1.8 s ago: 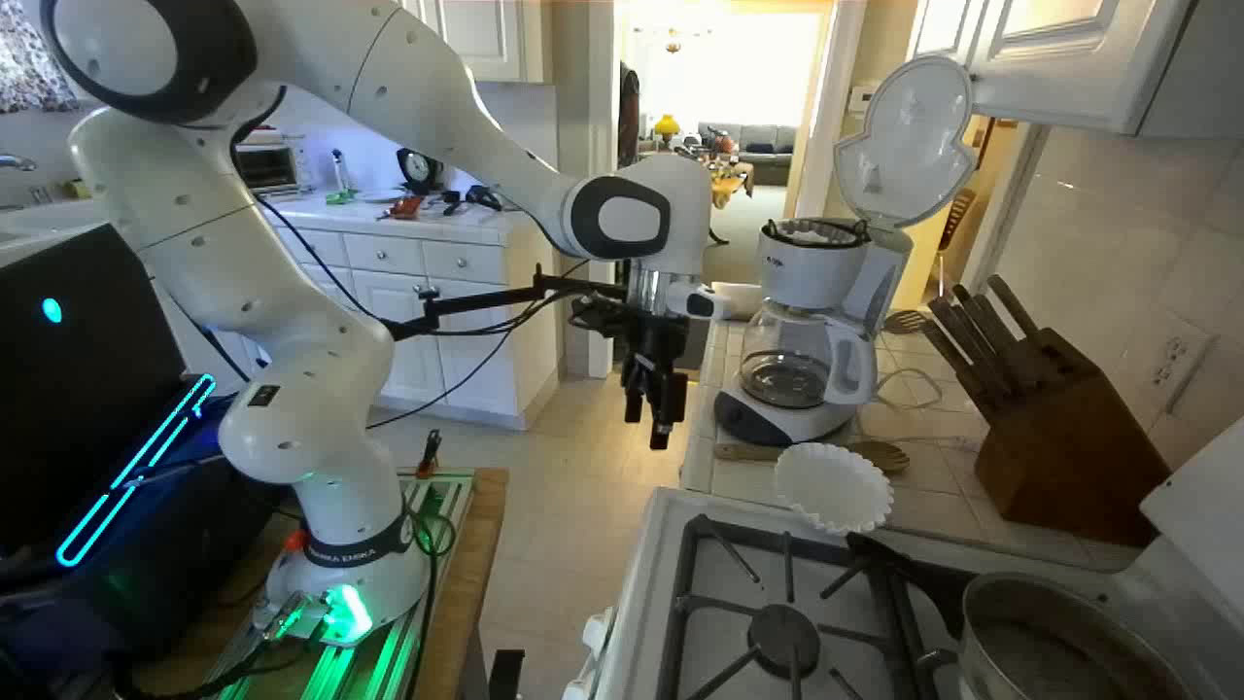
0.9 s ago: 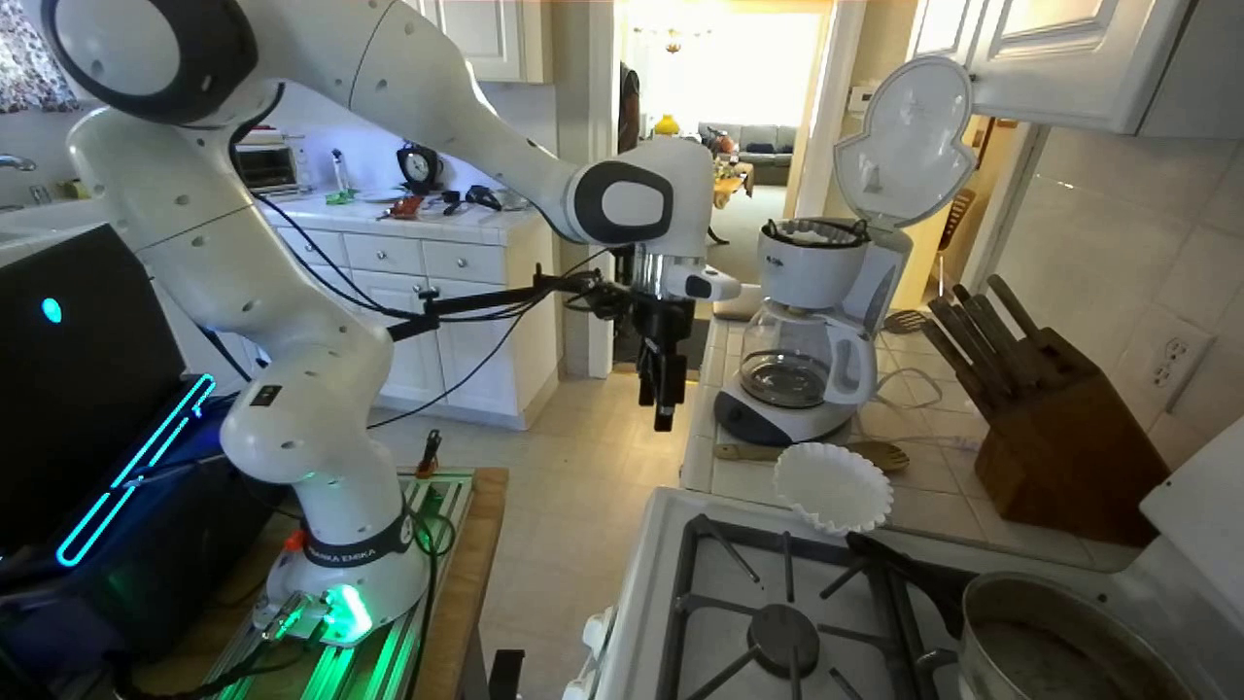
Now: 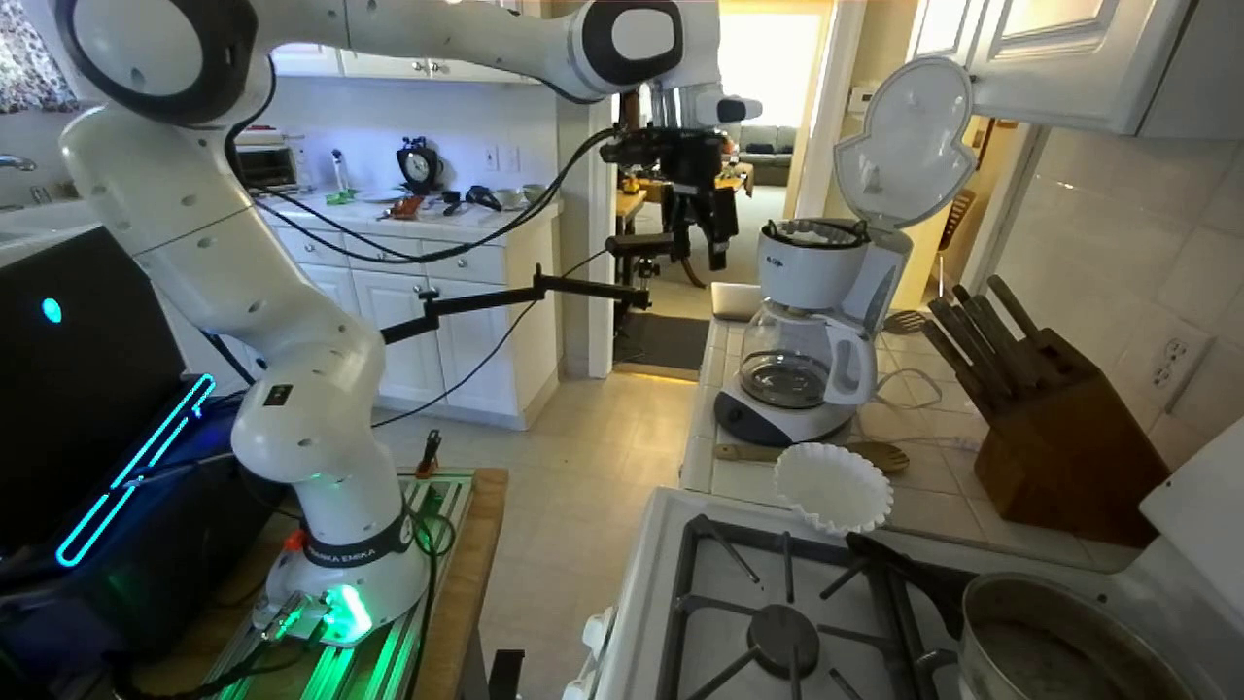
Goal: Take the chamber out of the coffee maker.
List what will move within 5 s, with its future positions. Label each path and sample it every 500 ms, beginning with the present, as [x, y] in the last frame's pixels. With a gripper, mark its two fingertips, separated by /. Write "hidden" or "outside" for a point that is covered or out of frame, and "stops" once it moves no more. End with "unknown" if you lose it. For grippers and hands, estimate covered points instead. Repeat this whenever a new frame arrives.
black filter basket: [812, 255] [812, 255] [812, 255] [812, 255] [812, 255] [812, 255] [812, 255] [812, 255] [813, 254] [815, 247] [793, 216]
gripper: [717, 269]/[685, 259] [748, 252]/[705, 244] [771, 216]/[720, 216] [795, 191]/[735, 200] [797, 206]/[736, 217] [796, 207]/[736, 217] [801, 210]/[744, 222] [787, 222]/[763, 228] [775, 227]/[770, 228] [781, 214]/[778, 214] [787, 171]/[784, 172]

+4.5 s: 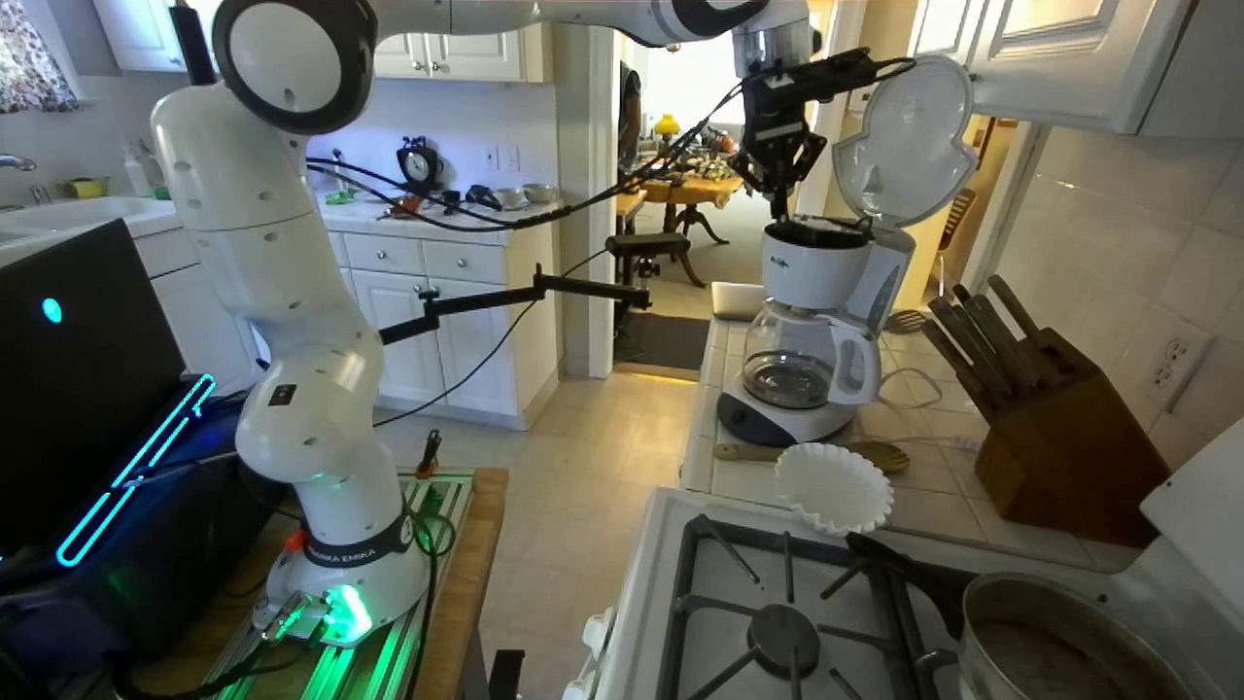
black filter basket: [816, 249] [794, 218] [773, 187] [752, 160] [746, 192] [740, 224] [737, 261] [734, 299] [727, 321] [729, 321] [737, 325]
gripper: [780, 216]/[777, 217] [787, 174]/[784, 175] [756, 130]/[754, 131] [713, 134]/[711, 134] [694, 165]/[692, 166] [701, 196]/[699, 197] [706, 244]/[704, 245] [705, 284]/[703, 285] [696, 309]/[694, 310] [699, 312]/[698, 313] [714, 320]/[712, 321]

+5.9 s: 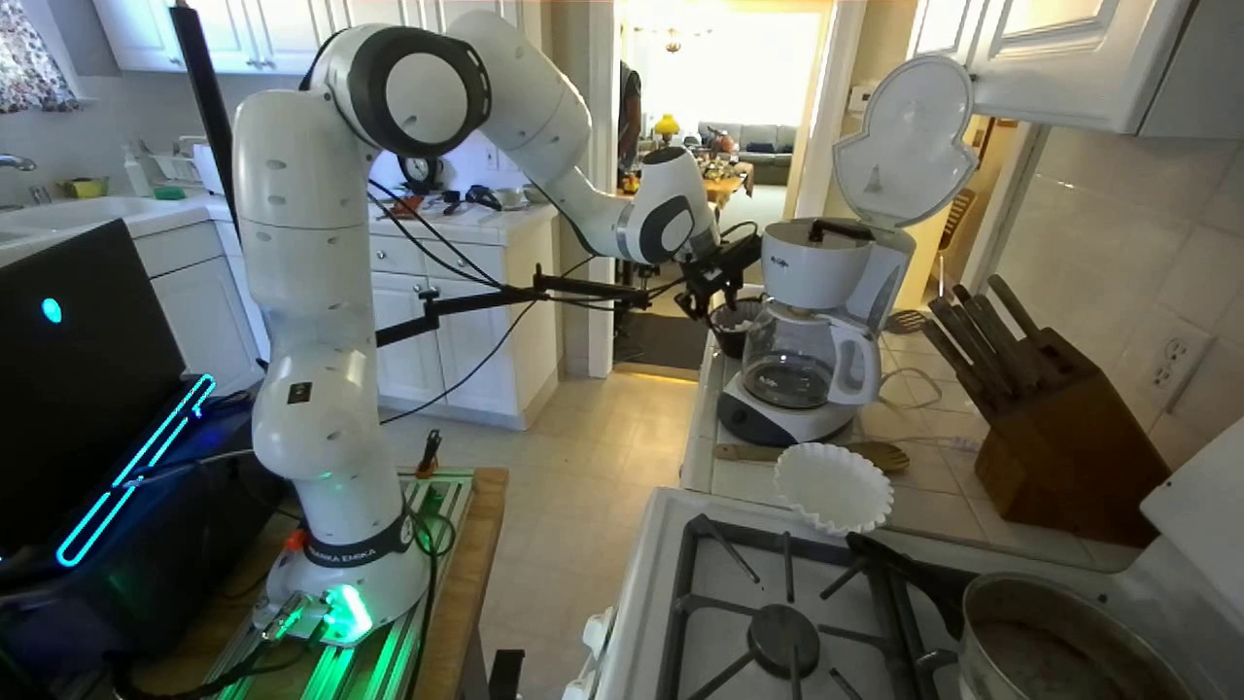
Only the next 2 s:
gripper: [732, 311]/[711, 326] [745, 275]/[709, 302] [750, 250]/[708, 274] [738, 221]/[685, 230] [752, 184]/[693, 188]

